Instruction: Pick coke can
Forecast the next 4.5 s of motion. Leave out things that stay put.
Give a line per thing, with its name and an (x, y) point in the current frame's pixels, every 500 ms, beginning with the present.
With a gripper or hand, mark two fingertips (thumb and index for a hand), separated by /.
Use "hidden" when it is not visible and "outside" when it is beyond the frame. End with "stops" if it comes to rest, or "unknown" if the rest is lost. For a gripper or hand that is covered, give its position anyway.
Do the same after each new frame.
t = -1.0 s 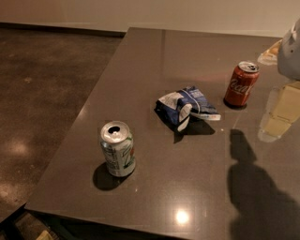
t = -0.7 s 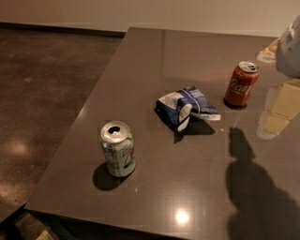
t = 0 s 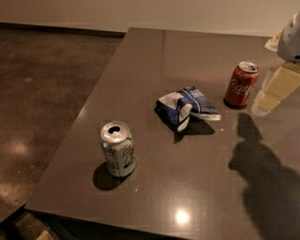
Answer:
red coke can: (241, 84) (241, 84) (241, 84) (241, 84) (241, 84) (241, 84) (241, 82) (240, 75) (240, 62) (243, 49)
robot gripper: (256, 113)/(266, 46) (254, 99)/(274, 44) (245, 93)/(274, 48) (238, 94)/(263, 61) (233, 94)/(257, 68) (234, 89)/(247, 73) (237, 84)/(243, 75) (237, 76)/(243, 67) (236, 63)/(243, 54) (240, 50)/(246, 42)
human hand: outside outside outside outside outside (24, 30)/(29, 36) outside outside outside (5, 102)/(0, 106)

